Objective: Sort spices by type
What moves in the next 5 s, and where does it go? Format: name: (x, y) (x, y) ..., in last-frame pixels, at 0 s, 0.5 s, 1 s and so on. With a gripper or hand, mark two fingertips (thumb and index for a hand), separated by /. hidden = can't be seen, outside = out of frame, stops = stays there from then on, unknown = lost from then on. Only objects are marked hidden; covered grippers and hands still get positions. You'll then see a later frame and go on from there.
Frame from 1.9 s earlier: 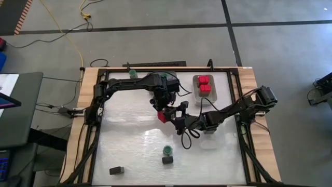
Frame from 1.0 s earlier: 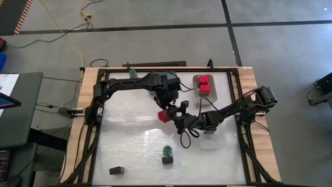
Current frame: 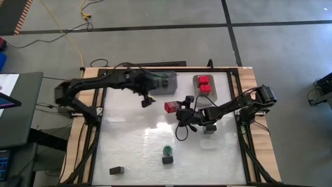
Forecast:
red-lidded spice tin: (172, 107) (170, 101) (169, 98) (173, 102) (176, 105) stops
robot's left gripper: (154, 90)/(156, 101) (147, 89)/(149, 100) (149, 94)/(152, 105) (154, 94)/(156, 106) (167, 101)/(166, 115) (177, 101)/(176, 114) stops
robot's right gripper: (175, 109)/(177, 102) (173, 108)/(177, 100) (169, 102)/(172, 95) (180, 103)/(182, 97) (179, 110)/(179, 103) stops

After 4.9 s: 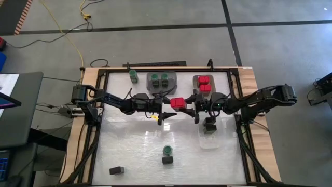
robot's left gripper: (177, 103)/(177, 113) (179, 104)/(179, 114) (180, 104)/(179, 113) (179, 105)/(179, 112) (179, 105)/(179, 113) (179, 106)/(179, 113) (173, 106)/(173, 113) stops
robot's right gripper: (179, 109)/(179, 102) (179, 110)/(179, 102) (179, 110)/(179, 103) (179, 111)/(179, 103) (179, 111)/(179, 103) (179, 112)/(179, 103) (179, 114)/(180, 104) (177, 111)/(177, 101) (173, 111)/(172, 101) stops

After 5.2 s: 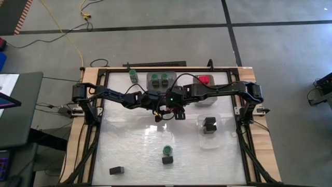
red-lidded spice tin: (176, 108) (177, 105) (186, 103) (195, 101) (204, 98) (211, 94) (211, 91) (211, 91) (211, 90) (210, 91) (208, 93)
robot's right gripper: (173, 110)/(173, 102) (176, 109)/(175, 101) (185, 106)/(185, 98) (194, 102)/(196, 94) (202, 100)/(204, 92) (210, 97)/(210, 89) (209, 94)/(208, 87) (208, 96)/(207, 89) (207, 95)/(207, 88) (208, 95)/(208, 88) (206, 99)/(205, 91)

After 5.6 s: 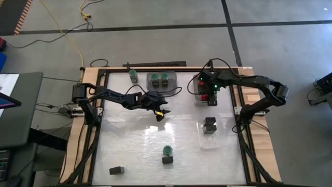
robot's right gripper: (206, 100)/(205, 94) (204, 100)/(203, 93) (204, 99)/(203, 92) (204, 99)/(203, 92) (204, 99)/(203, 92) (204, 99)/(203, 92) (205, 99)/(204, 89) (205, 84)/(211, 77) (198, 99)/(203, 92) (192, 109)/(195, 101) (191, 110)/(195, 102)

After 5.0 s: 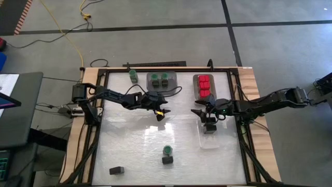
human hand: outside outside outside outside outside outside outside (106, 185)/(101, 175) (107, 178)/(105, 166) (108, 177)/(109, 165) (108, 179)/(110, 168)
robot's left gripper: (169, 103)/(171, 110) (170, 104)/(171, 114) (169, 103)/(172, 113) (158, 95)/(160, 107) (141, 89)/(145, 99) (133, 82)/(140, 90) (132, 71)/(137, 80) (132, 65)/(134, 75) (133, 66)/(132, 76) (134, 70)/(134, 79) (136, 72)/(135, 80)
robot's right gripper: (191, 110)/(195, 102) (191, 110)/(195, 102) (190, 109)/(194, 100) (191, 103)/(194, 92) (191, 103)/(195, 93) (191, 103)/(195, 93) (192, 105)/(195, 96) (192, 106)/(196, 96) stops

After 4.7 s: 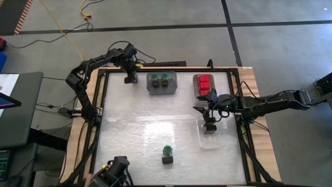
green-capped spice jar: (134, 76) (133, 78) hidden hidden (133, 101) (143, 109) (149, 108) stops
robot's left gripper: (135, 71)/(134, 80) (134, 74)/(134, 80) (134, 81)/(134, 86) (130, 90)/(132, 95) (130, 100)/(135, 103) (141, 110)/(147, 112) (148, 105)/(155, 108) (147, 104)/(155, 107) (142, 99)/(150, 102) (132, 104)/(139, 109) (136, 107)/(140, 110)

